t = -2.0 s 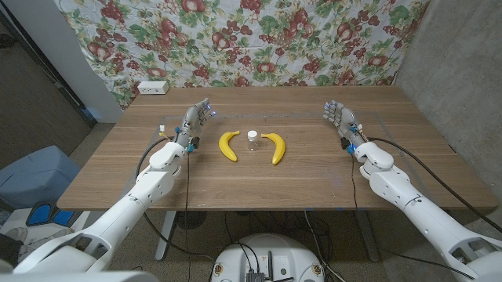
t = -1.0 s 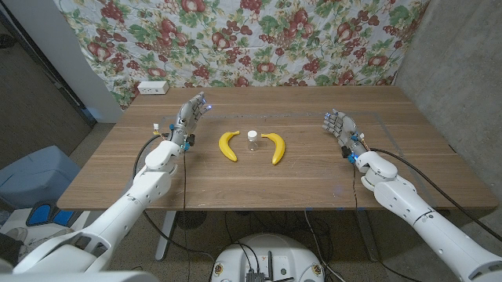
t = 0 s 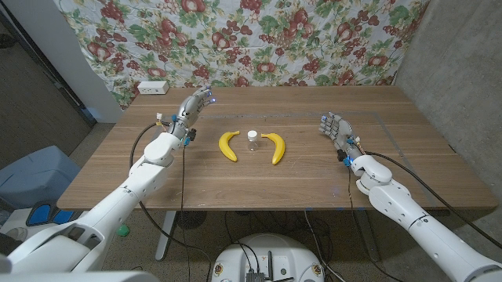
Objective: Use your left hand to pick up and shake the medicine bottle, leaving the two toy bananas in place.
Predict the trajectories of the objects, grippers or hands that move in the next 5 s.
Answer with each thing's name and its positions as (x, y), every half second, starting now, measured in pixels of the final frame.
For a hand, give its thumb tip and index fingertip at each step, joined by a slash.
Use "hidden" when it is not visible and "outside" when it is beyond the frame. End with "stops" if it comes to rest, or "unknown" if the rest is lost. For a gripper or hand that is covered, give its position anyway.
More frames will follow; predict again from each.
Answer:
left robot hand: (215, 100)/(209, 87) (220, 99)/(216, 86) (225, 99)/(223, 85) (230, 99)/(229, 85) (234, 100)/(235, 86) (240, 103)/(238, 88) (244, 110)/(243, 94) (248, 116)/(247, 99) (250, 122)/(249, 104) (251, 127)/(251, 108) (252, 131)/(251, 112)

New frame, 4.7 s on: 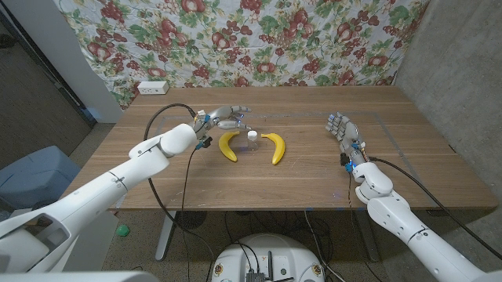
left robot hand: (252, 128)/(251, 110) (252, 132)/(252, 114) (252, 135)/(252, 117) (252, 138)/(253, 121) (251, 139)/(253, 124) (250, 139)/(253, 128) (250, 139)/(254, 129) (251, 139)/(255, 130) (250, 137)/(254, 130) (249, 135)/(252, 128) (249, 131)/(252, 124)

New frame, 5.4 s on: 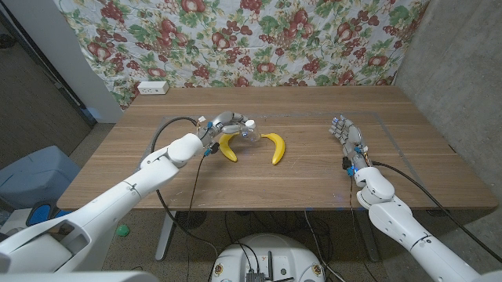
clear medicine bottle with white cap: (253, 131) (251, 128) (249, 125) (246, 121) (244, 117) (240, 113) (235, 107) (230, 101) (227, 97) (227, 96) (233, 102)
left robot hand: (249, 128)/(251, 121) (249, 125)/(249, 118) (248, 122)/(246, 115) (246, 118)/(243, 110) (244, 115)/(240, 107) (239, 110)/(235, 103) (234, 104)/(229, 98) (228, 98)/(222, 92) (223, 94)/(217, 88) (224, 94)/(217, 88) (231, 100)/(225, 94)

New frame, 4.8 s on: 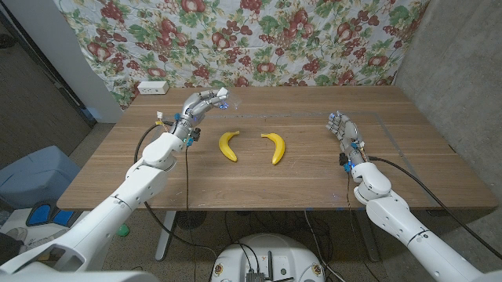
clear medicine bottle with white cap: (230, 99) (237, 108) (241, 114) (240, 112) (233, 102) (227, 96) (229, 97) (233, 104) (241, 115) (242, 118) (239, 110)
left robot hand: (227, 96)/(221, 90) (235, 105)/(230, 99) (240, 111)/(236, 105) (239, 109)/(235, 102) (231, 100)/(225, 93) (225, 94)/(218, 88) (227, 95)/(220, 90) (232, 101)/(226, 96) (241, 111)/(236, 105) (243, 115)/(238, 108) (238, 106)/(233, 99)

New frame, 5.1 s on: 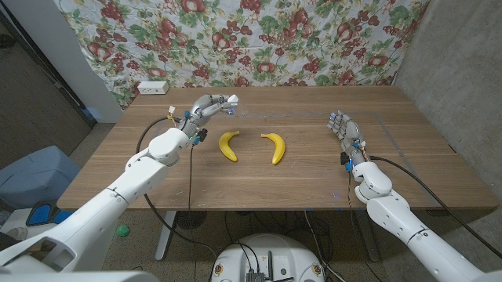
clear medicine bottle with white cap: (238, 107) (231, 100) (230, 100) (237, 110) (243, 117) (240, 112) (234, 103) (233, 101) (236, 106) (239, 110) (242, 118)
left robot hand: (237, 104)/(232, 97) (230, 97)/(223, 92) (228, 97)/(221, 92) (237, 107)/(231, 100) (243, 114)/(238, 107) (240, 110)/(235, 103) (234, 102)/(227, 95) (232, 100)/(225, 93) (236, 104)/(229, 97) (239, 108)/(233, 101) (242, 114)/(237, 107)

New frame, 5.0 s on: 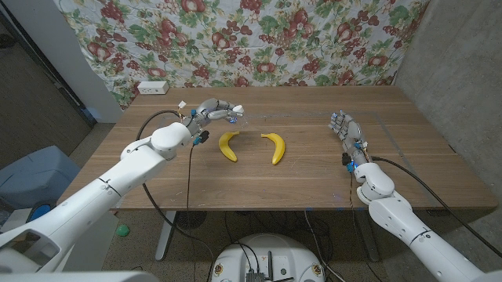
clear medicine bottle with white cap: (242, 118) (239, 113) (232, 100) (229, 98) (235, 106) (242, 117) (242, 115) (235, 102) (230, 97) (233, 100) (238, 107)
left robot hand: (242, 114)/(237, 107) (239, 110)/(234, 103) (231, 99)/(224, 92) (228, 96)/(220, 90) (235, 103)/(228, 96) (243, 114)/(238, 107) (243, 112)/(238, 105) (235, 100)/(228, 93) (230, 95)/(222, 89) (233, 98)/(226, 92) (238, 103)/(231, 96)

